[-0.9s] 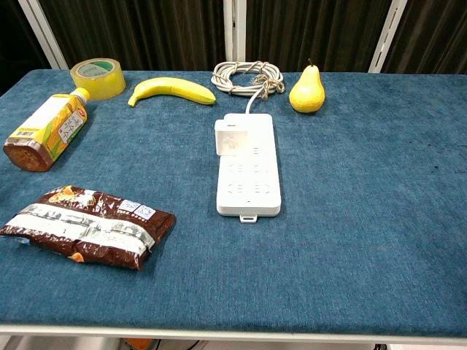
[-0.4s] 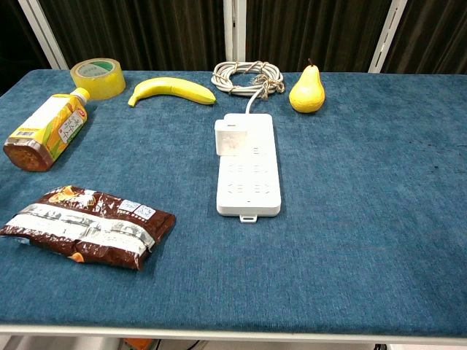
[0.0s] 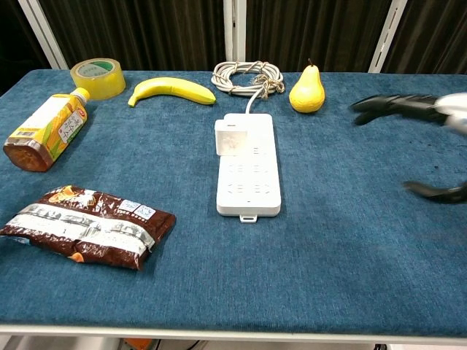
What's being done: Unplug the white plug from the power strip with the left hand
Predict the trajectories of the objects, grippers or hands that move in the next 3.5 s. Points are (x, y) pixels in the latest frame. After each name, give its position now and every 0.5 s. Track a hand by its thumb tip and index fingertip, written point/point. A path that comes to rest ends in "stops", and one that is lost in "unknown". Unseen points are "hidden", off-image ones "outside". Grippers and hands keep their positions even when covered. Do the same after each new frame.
white plug: (231, 138) (231, 138) (230, 138) (230, 139) (230, 139) (231, 139) (232, 127) (203, 112)
left robot hand: outside (127, 109)/(167, 52) (180, 126)/(214, 90) (219, 145)/(249, 123) (228, 150)/(248, 138) (235, 151)/(250, 143) (239, 134)/(252, 124) (211, 118)/(222, 107)
right robot hand: (404, 184)/(352, 108) (277, 206)/(234, 169) (267, 208)/(231, 180) (262, 210)/(229, 187) (261, 210)/(228, 187) (260, 209)/(228, 186) (260, 210)/(228, 186) (269, 207)/(236, 182)

